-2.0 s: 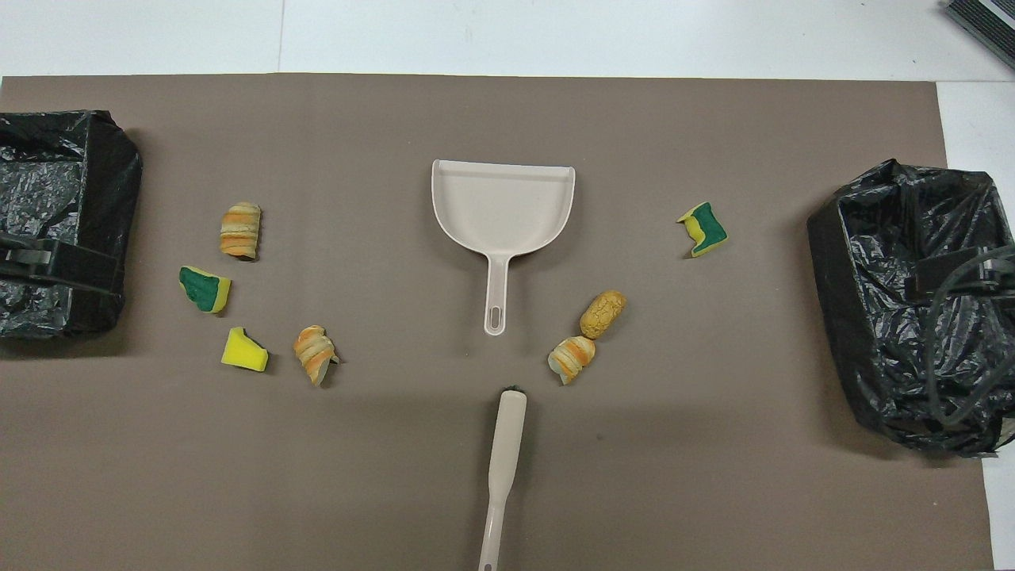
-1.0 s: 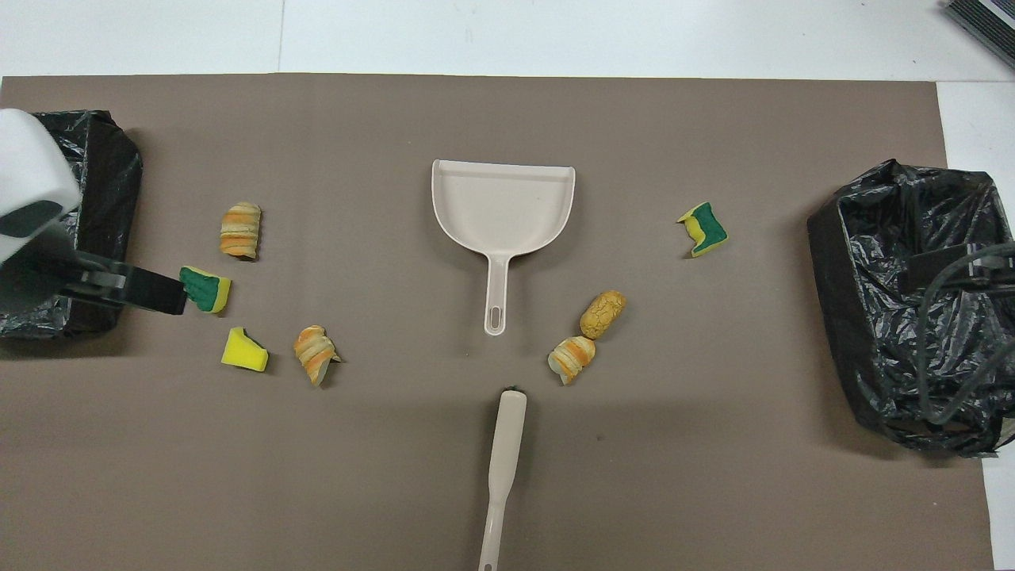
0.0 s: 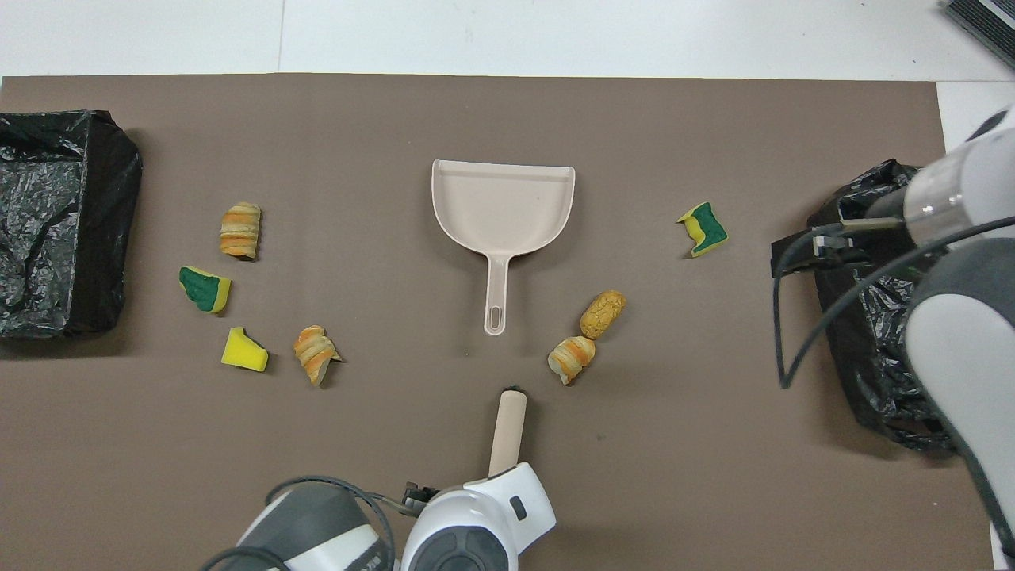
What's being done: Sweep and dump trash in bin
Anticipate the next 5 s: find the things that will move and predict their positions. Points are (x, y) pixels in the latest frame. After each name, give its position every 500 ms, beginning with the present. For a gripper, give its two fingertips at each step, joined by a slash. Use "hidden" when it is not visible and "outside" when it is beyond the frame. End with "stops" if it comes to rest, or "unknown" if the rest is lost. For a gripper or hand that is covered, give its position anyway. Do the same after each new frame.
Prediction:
beige dustpan: (503, 222) (503, 222) (503, 222) (503, 222) (501, 223) (499, 215) (506, 186) (514, 229) (519, 287) (515, 307) (508, 322)
beige hand brush: (503, 476) (503, 476) (505, 476) (494, 472) (420, 444) (294, 379) (187, 309) (168, 263) (188, 277) (205, 316) (191, 354)
striped bread roll piece: (239, 232) (239, 232) (239, 232) (239, 232) (239, 232) (239, 232) (239, 232) (239, 232) (257, 255) (286, 292) (298, 308)
green and yellow sponge piece: (205, 289) (205, 289) (205, 289) (205, 289) (205, 289) (205, 289) (205, 289) (205, 289) (221, 306) (248, 333) (260, 344)
yellow sponge piece: (244, 351) (244, 351) (244, 351) (244, 351) (244, 351) (244, 351) (244, 351) (244, 351) (249, 356) (265, 368) (274, 376)
robot's left gripper: (498, 517)/(433, 495) (520, 551)/(460, 529) (511, 549)/(473, 535) (496, 548)/(479, 542) (415, 530)/(397, 525) (280, 430)/(259, 429) (166, 361)/(146, 359) (138, 302)/(120, 297) (147, 320)/(134, 309) (168, 375)/(156, 363) (164, 401)/(144, 395)
robot's right gripper: (856, 266)/(776, 267) (684, 269)/(612, 256) (578, 282)/(515, 267) (519, 288)/(460, 275) (518, 297)/(472, 290) (505, 298)/(485, 299) (557, 263)/(538, 273) (613, 273)/(602, 291) (622, 297)/(619, 318) (614, 299)/(613, 321) (604, 295)/(606, 316)

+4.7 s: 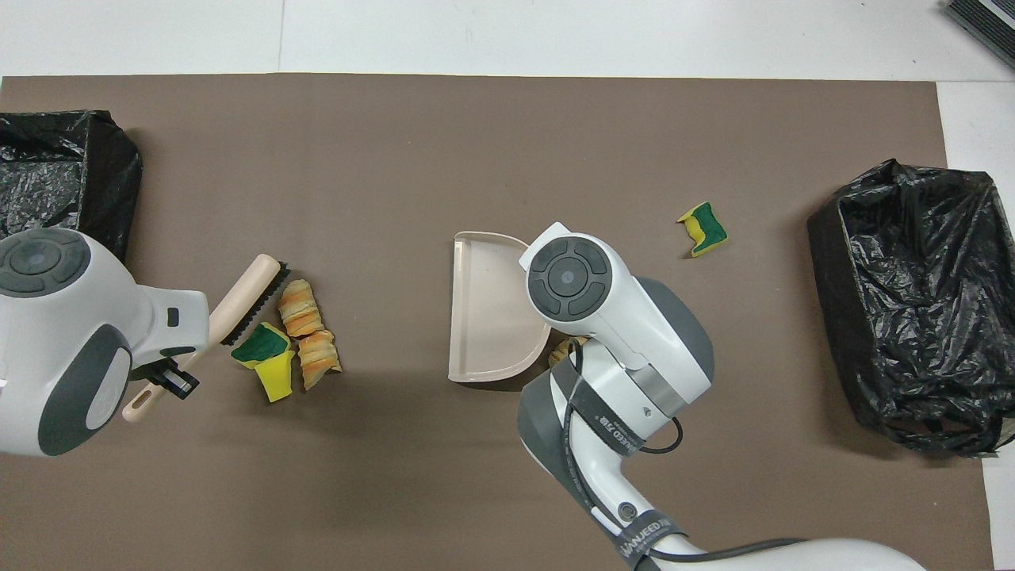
beige dustpan: (512, 309) (505, 334) (504, 338) (504, 338) (504, 338) (504, 338) (506, 338) (510, 339) (514, 339) (520, 338) (527, 334)
beige hand brush: (213, 333) (172, 373) (223, 391) (325, 381) (413, 388) (421, 363) (373, 300) (362, 292) (407, 347) (449, 370) (438, 378)
striped bread roll piece: (298, 308) (298, 308) (298, 308) (370, 279) (412, 263) (417, 263) (417, 263) (423, 275) (461, 313) (497, 336) (502, 336)
green and yellow sponge piece: (260, 344) (260, 344) (269, 341) (358, 320) (450, 305) (498, 301) (502, 302) (512, 304) (517, 305) (529, 308) (529, 302)
yellow sponge piece: (274, 376) (274, 376) (277, 377) (362, 373) (449, 376) (479, 371) (465, 360) (469, 359) (476, 360) (497, 379) (504, 380)
pointed croissant piece: (317, 358) (317, 358) (317, 358) (398, 356) (474, 353) (508, 351) (510, 352) (516, 354) (520, 355) (532, 358) (537, 353)
robot's left gripper: (175, 383)/(161, 373) (171, 427)/(149, 427) (236, 440)/(217, 444) (344, 415)/(326, 418) (442, 447)/(424, 447) (445, 428)/(427, 428) (353, 351)/(337, 346) (329, 335)/(316, 325) (374, 393)/(361, 382) (428, 435)/(414, 424) (418, 439)/(400, 433)
robot's right gripper: (608, 295)/(609, 316) (598, 304)/(601, 325) (598, 309)/(601, 329) (598, 309)/(601, 330) (597, 310)/(600, 330) (597, 310)/(600, 330) (599, 312)/(601, 333) (614, 325)/(614, 346) (617, 328)/(617, 349) (620, 328)/(620, 348) (626, 322)/(626, 342)

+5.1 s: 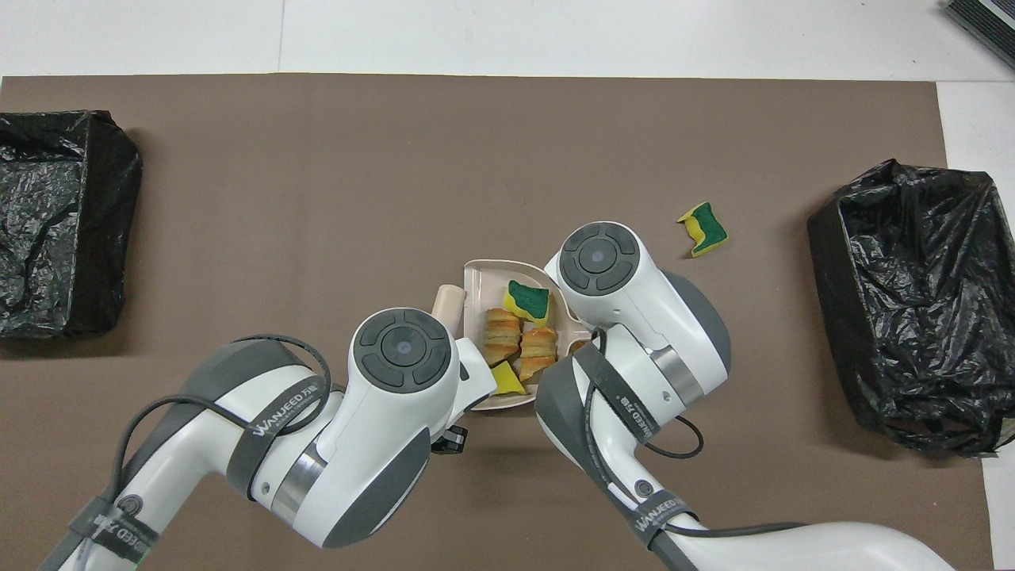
beige dustpan: (528, 333) (546, 318) (594, 292) (712, 252) (879, 268) (985, 282) (1012, 288) (1013, 306) (927, 266) (780, 207) (642, 191)
beige hand brush: (433, 379) (404, 434) (419, 485) (423, 495) (426, 492) (432, 488) stops
striped bread roll piece: (501, 335) (520, 320) (565, 296) (672, 255) (832, 270) (925, 283) (875, 278) (869, 278) hidden hidden (869, 278)
green and yellow sponge piece: (528, 300) (546, 283) (594, 256) (702, 217) (862, 232) (958, 245) (906, 249) (896, 252) hidden hidden (896, 252)
yellow sponge piece: (504, 379) (521, 367) (571, 345) (675, 308) (834, 322) (941, 337) (910, 349) (919, 352) (921, 352) hidden (921, 352)
pointed croissant piece: (538, 352) (557, 338) (608, 314) (715, 277) (876, 291) (976, 303) (913, 303) (895, 315) hidden hidden (891, 319)
robot's left gripper: (419, 442)/(401, 437) (389, 505)/(370, 502) (424, 562)/(406, 562) (433, 567)/(414, 567) (437, 558)/(418, 559) (449, 536)/(406, 537) (364, 411)/(298, 405) (196, 306)/(119, 294) (102, 267)/(12, 255) stops
robot's right gripper: (626, 319)/(626, 340) (643, 302)/(645, 322) (699, 274)/(702, 295) (820, 237)/(822, 260) (1002, 260)/(1005, 283) outside outside outside outside (900, 268)/(884, 287) (691, 285)/(669, 292)

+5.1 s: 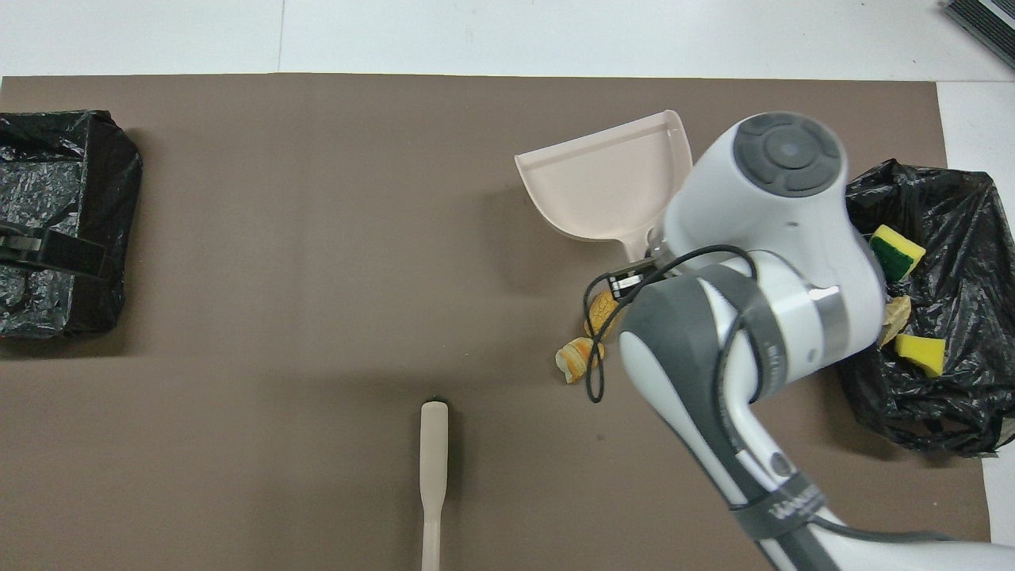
beige dustpan: (614, 190) (513, 212) (467, 235) (458, 241) stops
beige hand brush: (433, 484) (433, 484) (433, 484) (433, 484) (433, 484) (433, 484) (433, 484) (433, 484) (434, 484) (480, 474) (599, 424)
robot's left gripper: (99, 266)/(9, 254) (95, 266)/(4, 254) (90, 263)/outside (90, 261)/outside (90, 258)/outside (90, 258)/outside (107, 264)/(16, 251) (113, 267)/(23, 253) (138, 276)/(51, 260) (160, 282)/(75, 265) (347, 290)/(273, 282)
robot's right gripper: (655, 292)/(633, 298) (523, 311)/(502, 311) (467, 326)/(447, 326) (470, 332)/(421, 331) (451, 423)/(387, 422) (462, 518)/(401, 516) (461, 542)/(417, 540) (453, 556)/(413, 554) (440, 558)/(422, 557) (466, 552)/(447, 550) (614, 490)/(593, 489)

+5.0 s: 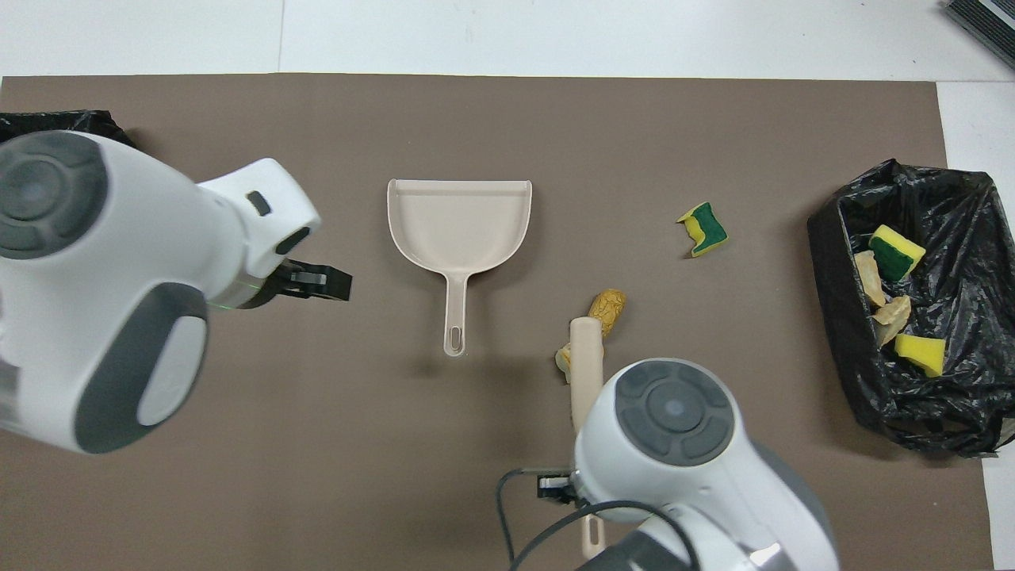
beige dustpan: (458, 241) (458, 241) (458, 241) (458, 240) (456, 248) (442, 305) (458, 337) (467, 346) (463, 341) (458, 333) (436, 318)
beige hand brush: (588, 433) (714, 327) (778, 257) (765, 237) (724, 276) (669, 319) (653, 350) (599, 366) (556, 377) (517, 388) (553, 376)
torn green and yellow sponge piece: (703, 228) (703, 228) (703, 228) (699, 231) (677, 245) (628, 272) (611, 284) (559, 291) (516, 291) (475, 290) (455, 278)
golden oval nugget: (604, 312) (604, 312) (604, 312) (604, 312) (603, 313) (597, 314) (588, 315) (557, 328) (510, 331) (461, 331) (428, 315)
orange striped croissant piece: (579, 358) (579, 358) (579, 358) (579, 358) (579, 358) (579, 358) (579, 360) (561, 364) (518, 368) (472, 372) (433, 358)
robot's left gripper: (334, 288)/(258, 278) (476, 315)/(414, 309) (478, 318)/(421, 313) (469, 322)/(438, 319) (408, 322)/(390, 312) (356, 353)/(347, 334) (361, 384)/(354, 363) (364, 386)/(359, 365) (366, 388)/(361, 367) (364, 368)/(359, 348) (346, 343)/(345, 323)
robot's right gripper: (601, 499)/(581, 498) (749, 382)/(730, 387) (817, 294)/(801, 303) (809, 270)/(794, 279) (759, 312)/(744, 319) (692, 362)/(676, 366) (673, 402)/(657, 403) (613, 414)/(597, 414) (525, 452)/(509, 452) (517, 455)/(500, 457) (581, 430)/(563, 432)

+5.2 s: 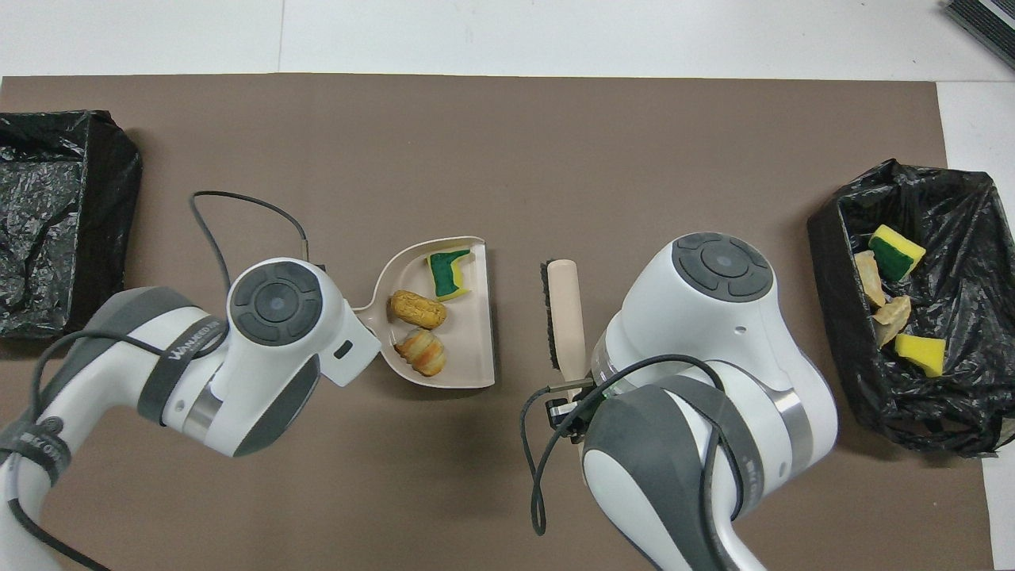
beige dustpan: (427, 312) (336, 286) (208, 240) (81, 203) (16, 191) hidden hidden hidden (5, 208) (134, 221) (305, 231)
beige hand brush: (573, 370) (537, 419) (484, 476) (475, 493) stops
torn green and yellow sponge piece: (449, 273) (368, 245) (235, 193) (89, 155) hidden hidden hidden (32, 203) hidden (32, 203) hidden
golden oval nugget: (417, 308) (332, 281) (202, 239) (65, 208) hidden hidden (9, 246) (5, 255) hidden (5, 255) hidden
orange striped croissant piece: (420, 352) (335, 327) (215, 286) (82, 254) hidden hidden (0, 284) (2, 295) stops
robot's left gripper: (323, 330)/(322, 309) (226, 300)/(226, 278) (85, 276)/(81, 252) outside outside outside outside outside outside outside (210, 283)/(200, 264)
robot's right gripper: (594, 431)/(576, 434) (557, 482)/(538, 484) (488, 554)/(470, 556) (489, 559)/(472, 560) (503, 564)/(486, 567) (489, 561)/(472, 563) (493, 555)/(452, 558) (549, 442)/(480, 443) (684, 312)/(613, 314) (861, 241)/(787, 247) (1002, 252)/(919, 256)

